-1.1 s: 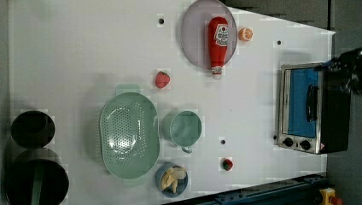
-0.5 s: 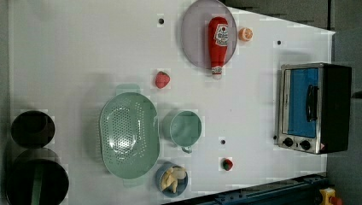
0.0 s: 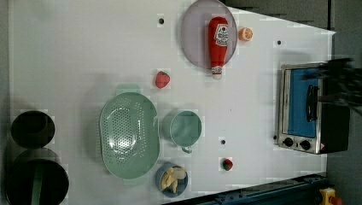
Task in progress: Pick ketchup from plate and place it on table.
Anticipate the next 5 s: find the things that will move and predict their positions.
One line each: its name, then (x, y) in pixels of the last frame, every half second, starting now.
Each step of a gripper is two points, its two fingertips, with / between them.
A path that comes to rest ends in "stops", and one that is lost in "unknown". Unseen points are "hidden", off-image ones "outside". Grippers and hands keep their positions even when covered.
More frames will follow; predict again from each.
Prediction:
red plush ketchup bottle: (218, 45) (218, 45) (218, 45) (218, 44) (218, 44) (220, 42) (232, 40) (277, 41) (313, 62) (299, 99) (269, 111)
black robot gripper: (303, 77)/(320, 100) (246, 77)/(266, 87) (225, 65)/(245, 70) (213, 54)/(230, 56) (206, 47)/(221, 49) (207, 45)/(219, 47) (219, 41)/(229, 43) (262, 39)/(272, 41) (295, 58)/(304, 60) (283, 94)/(292, 96) (256, 108)/(265, 108)

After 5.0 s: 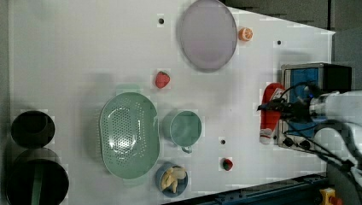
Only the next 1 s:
red plush ketchup bottle: (271, 112) (249, 104) (231, 110)
black robot gripper: (257, 108)/(267, 109) (237, 101)/(247, 103) (234, 102)/(250, 114)

